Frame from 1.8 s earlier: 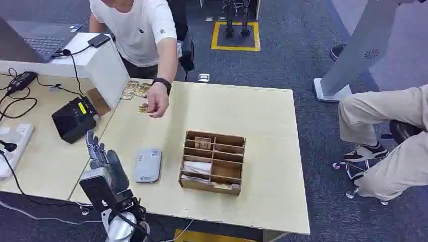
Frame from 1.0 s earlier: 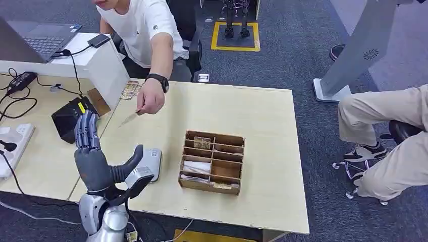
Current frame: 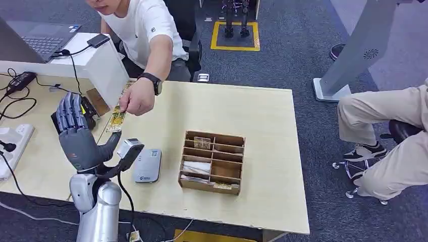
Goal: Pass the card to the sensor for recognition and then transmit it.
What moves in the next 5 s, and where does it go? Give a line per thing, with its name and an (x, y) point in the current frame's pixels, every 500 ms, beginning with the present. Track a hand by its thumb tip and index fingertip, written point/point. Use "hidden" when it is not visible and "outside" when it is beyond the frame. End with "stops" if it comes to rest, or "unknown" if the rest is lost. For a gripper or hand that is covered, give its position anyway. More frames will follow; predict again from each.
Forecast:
yellow printed card: (117, 119) (113, 116) (110, 114) (111, 112) (111, 114) (116, 124) (124, 135) (133, 146) (138, 154) (144, 163) (147, 168)
robot hand: (118, 132)/(78, 95) (116, 126)/(91, 100) (112, 121)/(102, 106) (107, 117)/(108, 112) (107, 117)/(109, 113) (114, 127)/(117, 122) (123, 137)/(126, 133) (132, 148)/(135, 144) (137, 157)/(139, 153) (144, 168)/(146, 163) (148, 173)/(150, 168)
human hand with wristwatch on the right: (122, 109)/(125, 111) (120, 107)/(124, 109) (118, 104)/(123, 108) (127, 99)/(134, 108) (163, 99)/(164, 103) (162, 96)/(163, 100) stops

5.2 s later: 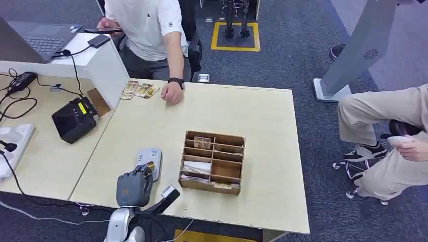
yellow printed card: (148, 168) (144, 154) (141, 128) (144, 99) (145, 90) (142, 92) (144, 90) (169, 93) (170, 92) (162, 91) (154, 90)
black smartphone: (103, 30) (102, 31) (101, 30) (99, 30) (98, 31) (98, 31) (100, 35) (110, 37) (110, 31) stops
robot hand: (149, 174)/(150, 169) (144, 157)/(144, 152) (140, 130)/(138, 124) (142, 103)/(138, 96) (143, 95)/(138, 89) (144, 97)/(138, 92) (146, 96)/(136, 82) (151, 108)/(112, 78) (182, 170)/(159, 124) (198, 182)/(191, 140) (213, 193)/(222, 155)
human hand with wristwatch on the right: (162, 96)/(164, 100) (162, 96)/(164, 100) (162, 96)/(164, 100) (161, 96)/(163, 100) (146, 88)/(156, 96) (150, 90)/(153, 96) (156, 93)/(158, 97) (170, 92)/(173, 95) (171, 90)/(173, 94) (159, 84)/(162, 91) (146, 78)/(151, 89)

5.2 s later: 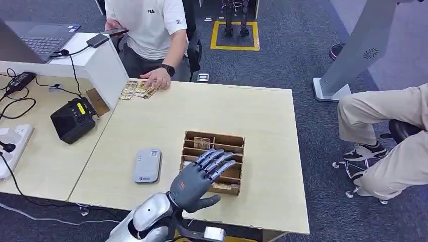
black smartphone: (114, 32) (111, 31) (108, 30) (107, 29) (108, 29) (107, 28) (107, 27) (107, 26) (106, 25) stops
robot hand: (219, 197)/(235, 162) (217, 191)/(234, 158) (215, 186)/(232, 155) (212, 184)/(229, 156) (208, 180)/(222, 152) (200, 174)/(207, 141) (194, 169)/(199, 136) (191, 169)/(197, 138) (188, 167)/(192, 151) (187, 166)/(191, 159) (181, 162)/(182, 140)
human hand with wristwatch on the right: (141, 76)/(146, 88) (142, 82)/(145, 89) (146, 90)/(152, 94) (140, 91)/(150, 95) (139, 94)/(149, 95) (139, 96)/(149, 95) (142, 94)/(151, 95) stops
human hand on the left: (107, 26)/(115, 34) (106, 25)/(114, 34) (105, 24)/(114, 33) (107, 22)/(114, 33) (111, 22)/(115, 32) (113, 22)/(115, 32) (112, 21)/(114, 31) (112, 20)/(114, 30) (110, 20)/(113, 29) (106, 19)/(112, 28) (103, 18)/(111, 27)

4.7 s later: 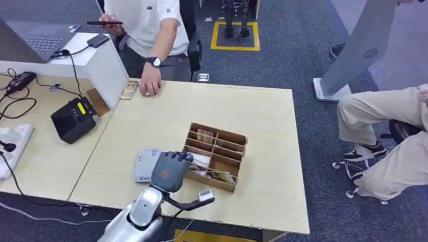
white card: (193, 169) (193, 168) (193, 168) (193, 168) (193, 168) (194, 170) (194, 172) (195, 171) (195, 170) (191, 159) (182, 133)
black smartphone: (105, 23) (105, 22) (100, 21) (96, 20) (91, 19) (88, 19) (85, 20) (85, 20) (86, 20) (87, 20) (89, 21)
robot hand: (187, 166)/(192, 159) (177, 159)/(176, 128) (180, 164)/(182, 134) (183, 169)/(188, 140) (186, 174)/(195, 146) (188, 175)/(197, 147) (189, 176)/(200, 149) (188, 173)/(194, 159) (188, 172)/(191, 165) (185, 161)/(188, 156) (179, 135)/(181, 130)
human hand with wristwatch on the right: (142, 94)/(152, 95) (142, 94)/(152, 95) (147, 97)/(158, 103) (152, 99)/(164, 111) (156, 102)/(170, 118) (166, 113)/(178, 124) (175, 124)/(187, 130) (175, 124)/(188, 129) (177, 123)/(189, 127) (180, 115)/(190, 122) (181, 100)/(190, 114)
human hand on the left: (104, 19)/(111, 27) (102, 18)/(110, 27) (97, 16)/(104, 26) (93, 14)/(97, 25) (88, 13)/(91, 23) (85, 13)/(89, 24) (82, 13)/(88, 24) (83, 13)/(88, 24) (83, 13)/(88, 24) (84, 13)/(89, 24) (86, 14)/(92, 25)

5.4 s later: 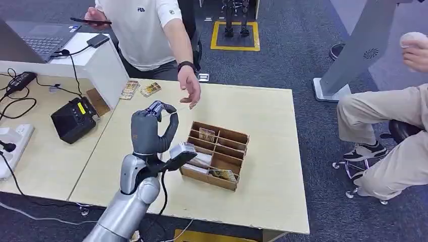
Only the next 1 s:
white card: (175, 112) (184, 90) (177, 92)
robot hand: (174, 114)/(175, 110) (176, 94)/(177, 90) (177, 95)/(177, 90)
human hand with wristwatch on the right: (183, 88)/(191, 108) (185, 98)/(200, 110) (182, 90)/(181, 96)

